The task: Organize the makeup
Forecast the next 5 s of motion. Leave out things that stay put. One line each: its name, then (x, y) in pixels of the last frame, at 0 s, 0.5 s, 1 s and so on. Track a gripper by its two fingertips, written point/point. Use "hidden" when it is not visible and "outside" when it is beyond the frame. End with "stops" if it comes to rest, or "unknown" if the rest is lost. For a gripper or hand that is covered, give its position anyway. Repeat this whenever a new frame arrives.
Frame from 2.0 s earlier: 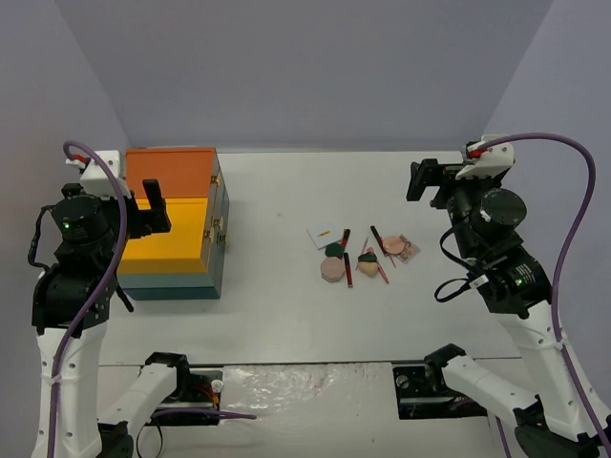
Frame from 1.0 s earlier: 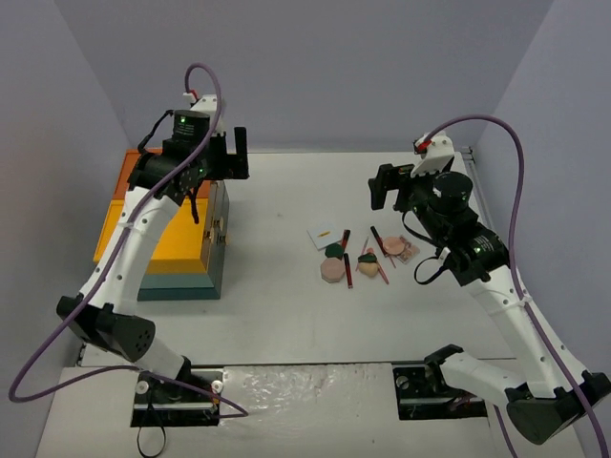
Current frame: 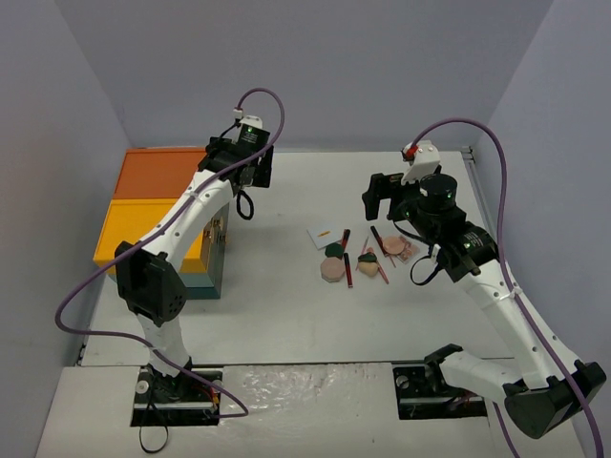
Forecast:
small clear drawer with gold knob: hidden hidden hidden hidden (221, 182) (233, 182) (238, 182) stops
robot's left gripper: (219, 174)/(255, 178) (217, 176)/(253, 181) (217, 177)/(253, 181) (233, 177)/(269, 183) (246, 178)/(281, 184) (257, 180)/(292, 186) (264, 171)/(300, 177) (278, 177)/(315, 186) (312, 230)/(342, 242) (326, 242)/(342, 248) (330, 250)/(345, 256)
robot's right gripper: (363, 195)/(402, 188) (365, 196)/(404, 189) (365, 197)/(404, 190) (366, 198)/(405, 191) (367, 199)/(405, 192) (368, 201)/(407, 193) (368, 201)/(407, 193) (371, 200)/(410, 193) (386, 203)/(427, 200) (390, 206)/(432, 204) (389, 207)/(431, 205)

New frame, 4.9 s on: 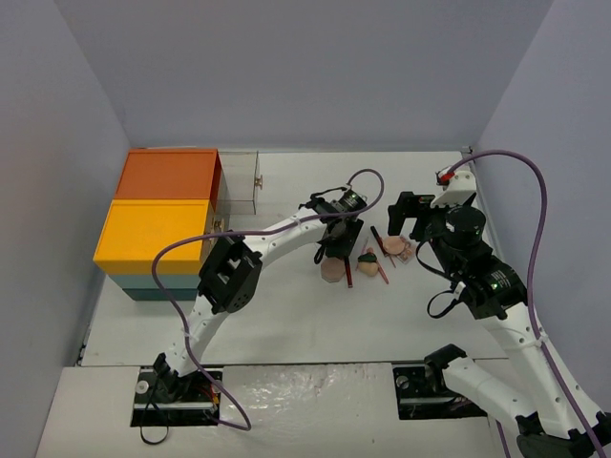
dark green round puff: (334, 251) (334, 251) (335, 250) (335, 249) (335, 249) (335, 249) (334, 239) hidden hidden hidden (242, 176)
robot's left gripper: (329, 247)/(344, 253) (330, 254)/(342, 259) (333, 254)/(337, 256) (333, 252)/(337, 254) (332, 252)/(338, 255) (332, 252)/(337, 255) (332, 250)/(333, 251) (312, 174)/(314, 175) (243, 156)/(246, 156) (234, 169)/(250, 171) (304, 199)/(326, 209)
robot's right gripper: (390, 206)/(431, 205) (389, 207)/(430, 205) (389, 207)/(430, 205) (387, 207)/(428, 205) (386, 208)/(427, 206) (386, 209)/(427, 206) (386, 209)/(426, 206) (383, 209)/(423, 207) (379, 211)/(419, 207) (377, 211)/(417, 208) (389, 214)/(427, 220)

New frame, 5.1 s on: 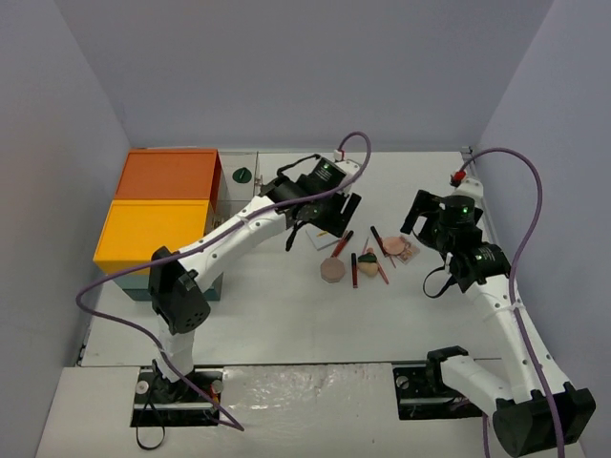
dark green round puff: (368, 260) hidden (368, 260) (366, 258) (362, 255) hidden hidden hidden hidden (245, 188) (245, 188)
robot's left gripper: (322, 217)/(343, 228) (364, 255)/(374, 264) (365, 255)/(374, 263) (364, 258)/(370, 263) (366, 257)/(367, 258) (349, 226)/(351, 227) (269, 154)/(271, 154) (235, 162)/(239, 163) (214, 158)/(249, 164) (174, 203)/(217, 206) (176, 232)/(217, 235)
robot's right gripper: (406, 218)/(442, 229) (416, 223)/(449, 240) (411, 226)/(444, 242) (410, 227)/(443, 243) (410, 228)/(443, 244) (410, 225)/(444, 239) (402, 226)/(436, 238) (394, 229)/(427, 240) (383, 232)/(412, 239) (382, 240)/(407, 245) (383, 237)/(403, 241)

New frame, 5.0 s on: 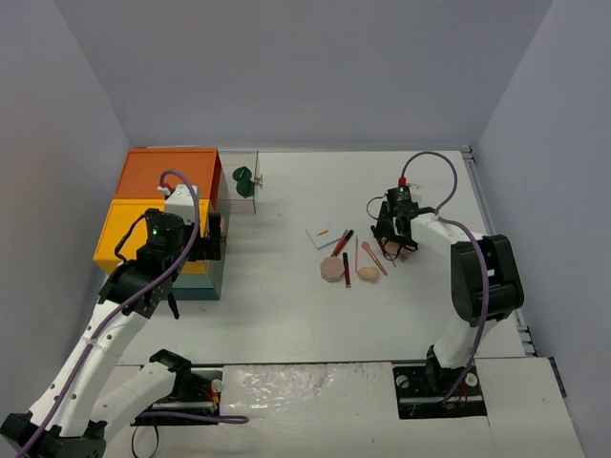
peach round puff: (393, 245) (393, 245) hidden hidden (228, 201) stops
beige makeup sponge: (368, 274) (368, 274) (368, 274) (368, 274) (368, 274) (368, 274) (368, 274) (370, 270) (317, 182) (239, 171) (239, 190)
robot's left gripper: (176, 232)/(217, 235) (175, 227)/(217, 231) (172, 206)/(215, 209) (166, 211)/(211, 213) (162, 215)/(207, 216) (173, 207)/(217, 209) (178, 203)/(221, 205) stops
robot's right gripper: (383, 237)/(403, 241) (391, 240)/(395, 241) (318, 153)/(321, 153) (230, 174)/(233, 171) (224, 183)/(246, 166) (332, 190)/(359, 184) (367, 269)/(386, 271) (370, 269)/(373, 269) (338, 184)/(341, 184) (240, 164)/(242, 162) (226, 179)/(240, 160)

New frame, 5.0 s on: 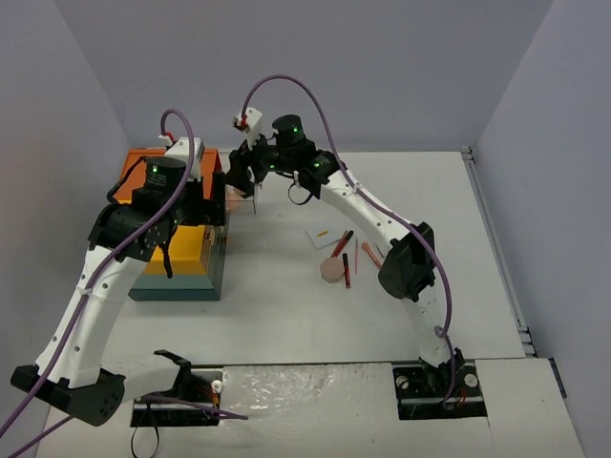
small clear drawer with gold knob: (239, 182) (239, 182) (236, 182) (204, 182) (198, 182) stops
large clear drawer with gold knob: (196, 237) (196, 237) (196, 237) (196, 237) (196, 237) (196, 237) (196, 237) (196, 237) (196, 237) (216, 237) (216, 237)
robot's left gripper: (180, 204)/(223, 207) (227, 171)/(267, 176) (269, 176)/(304, 184) (238, 179)/(273, 183) (222, 182)/(257, 185) (216, 179)/(257, 185) (209, 226)/(249, 233) (207, 226)/(246, 232) (210, 231)/(248, 237) (243, 230)/(281, 238) (246, 216)/(286, 223)
robot's right gripper: (225, 180)/(237, 162) (334, 155)/(369, 142) (373, 200)/(411, 198) (373, 205)/(411, 204) (371, 208)/(408, 207) (368, 209)/(406, 208) (367, 217)/(404, 215) stops

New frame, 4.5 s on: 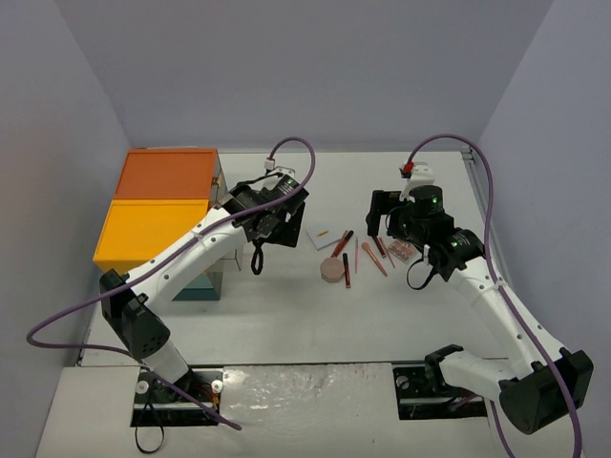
large clear drawer with gold knob: (216, 237) (216, 237) (216, 237) (230, 237) (236, 237) stops
thick peach makeup brush: (374, 259) (374, 259) (374, 259) (374, 259) (374, 259) (374, 259) (374, 259) (372, 258) (310, 194) (259, 220) (233, 235)
robot's left gripper: (243, 228)/(282, 236) (245, 216)/(285, 223) (220, 223)/(260, 226) (253, 231)/(291, 234) (259, 225)/(298, 228) (215, 199)/(258, 203) (159, 222)/(204, 223) (160, 222)/(205, 224) (156, 209)/(202, 210) (141, 214)/(189, 213) (143, 214)/(191, 214)
robot's right gripper: (367, 218)/(404, 216) (367, 218)/(404, 216) (367, 219)/(404, 217) (368, 227)/(404, 225) (364, 240)/(393, 237) (362, 256)/(380, 255) (365, 263)/(380, 262) (372, 261)/(374, 260) (311, 201)/(314, 199) (234, 216)/(238, 213) (271, 213)/(290, 202)

